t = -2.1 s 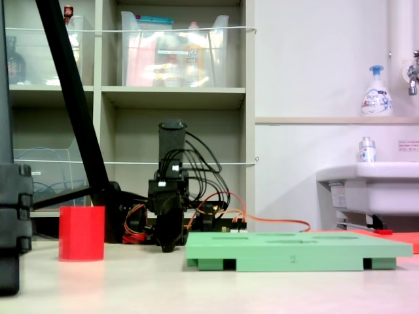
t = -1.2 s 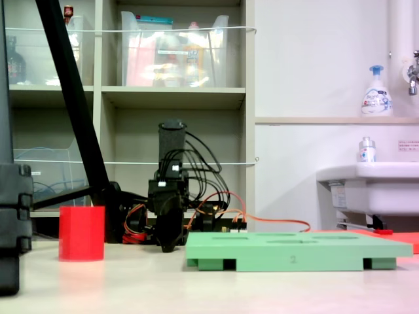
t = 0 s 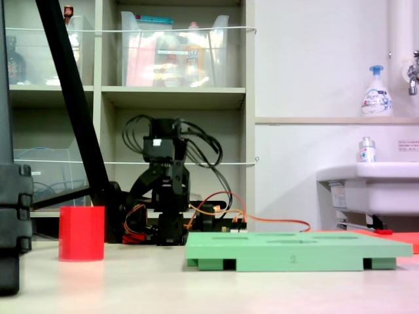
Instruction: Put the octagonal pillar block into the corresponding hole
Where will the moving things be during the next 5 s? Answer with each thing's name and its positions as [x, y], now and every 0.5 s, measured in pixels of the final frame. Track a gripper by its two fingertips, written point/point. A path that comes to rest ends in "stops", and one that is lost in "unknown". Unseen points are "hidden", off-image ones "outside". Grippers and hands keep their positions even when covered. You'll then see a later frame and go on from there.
gripper: [153, 225]/[171, 224] [145, 201]/[181, 202] [144, 197]/[190, 194] [146, 194]/[173, 189] [143, 187]/[158, 184] [133, 187]/[133, 186] [124, 188]/[121, 183] [127, 187]/[128, 181] [126, 193]/[128, 191] [125, 203]/[126, 205] [125, 209]/[123, 213]

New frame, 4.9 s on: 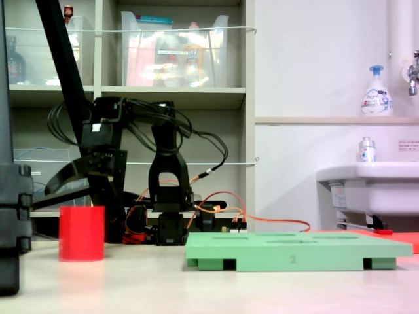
red octagonal pillar block: [82, 234] [82, 234] [82, 234] [82, 232] [81, 231] [78, 229] [73, 227] [71, 221] [80, 195] [98, 167] [147, 152]
gripper: [125, 208]/[124, 212] [125, 215]/[123, 224] [126, 218]/[123, 229] [124, 224]/[121, 233] [124, 223]/[120, 231] [123, 222]/[118, 229] [120, 222]/[113, 227] [121, 210]/[113, 214] [125, 195]/[120, 194] [127, 178]/[132, 168] [149, 169]/[173, 157]

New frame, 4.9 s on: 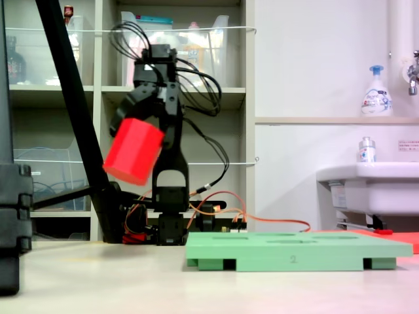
red octagonal pillar block: [134, 152] [199, 154] [244, 172] [272, 179] [288, 186] [312, 180] [331, 193] [339, 203] [336, 207] [331, 208] [331, 208]
gripper: [143, 170]/[163, 157] [176, 169]/[213, 158] [207, 179]/[251, 172] [227, 183]/[272, 177] [240, 189]/[286, 181] [260, 191]/[306, 180] [279, 203]/[323, 192] [287, 212]/[330, 203] [287, 215]/[330, 207] [274, 215]/[319, 209] [273, 216]/[318, 210]

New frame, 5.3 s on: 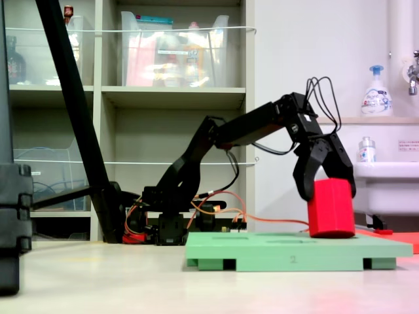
gripper: [274, 217]/[320, 211] [276, 219]/[321, 213] [276, 220]/[321, 215] [276, 224]/[320, 220] [277, 227]/[322, 223] [275, 228]/[321, 224] [273, 229]/[319, 226] [272, 227]/[318, 225] [270, 230]/[316, 229] stops

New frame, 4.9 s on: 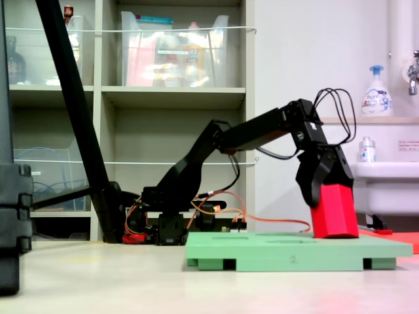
gripper: [270, 230]/[316, 229] [271, 221]/[317, 217] [269, 220]/[315, 217] [264, 216]/[309, 215] [262, 215]/[307, 215] [261, 215]/[306, 216] [261, 215]/[306, 216] [260, 217]/[305, 218] [259, 221]/[304, 223] [247, 218]/[304, 221] [250, 220]/[298, 224]

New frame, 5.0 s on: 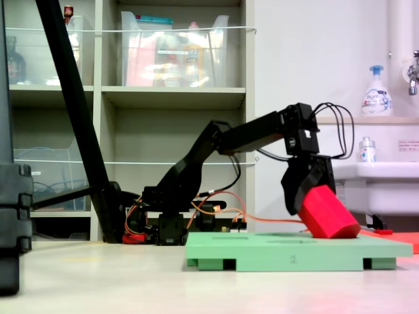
red octagonal pillar block: [328, 213] [329, 212] [329, 204] [329, 186] [326, 195] [323, 202] [318, 203] [293, 199] [296, 171] [286, 182] [277, 187]
gripper: [250, 220]/[298, 224] [251, 217]/[298, 220] [251, 212]/[298, 214] [252, 198]/[300, 196] [257, 200]/[302, 201] [246, 204]/[289, 208] [244, 203]/[286, 208] [244, 194]/[286, 196] [249, 170]/[292, 163] [238, 179]/[281, 175] [230, 185]/[274, 182]

